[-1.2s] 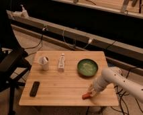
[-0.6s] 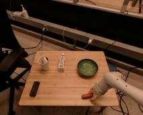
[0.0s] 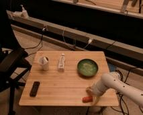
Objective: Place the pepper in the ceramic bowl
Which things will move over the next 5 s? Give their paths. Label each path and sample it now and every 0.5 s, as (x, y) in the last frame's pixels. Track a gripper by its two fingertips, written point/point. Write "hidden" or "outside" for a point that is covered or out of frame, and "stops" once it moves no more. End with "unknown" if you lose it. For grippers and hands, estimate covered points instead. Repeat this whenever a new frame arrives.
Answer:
red pepper: (88, 100) (87, 96) (86, 93) (85, 90) (84, 87) (83, 83) (82, 81) (80, 79) (79, 78) (80, 77) (81, 75)
robot's right gripper: (92, 103)/(87, 91) (89, 99)/(88, 95) (87, 94)/(87, 93) (88, 85)/(87, 82) (85, 85)/(83, 79) (87, 84)/(85, 78) (84, 82)/(81, 76) (84, 81)/(81, 75) (81, 81)/(79, 76) (82, 74)/(82, 73) (85, 65)/(85, 64)

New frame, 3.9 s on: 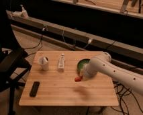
red pepper: (79, 79) (80, 77) (81, 75) (82, 74) (83, 72) (83, 71) (84, 69) (85, 67) (86, 66) (85, 67) (84, 64)
robot's right gripper: (81, 81)/(79, 75) (82, 76)/(81, 75) (84, 67)/(84, 66) (91, 62)/(91, 58) (87, 67)/(87, 60) (88, 66)/(88, 59) (88, 67)/(88, 61) (88, 68)/(88, 62) (89, 68)/(88, 62) (87, 69)/(87, 65) (87, 68)/(87, 59)

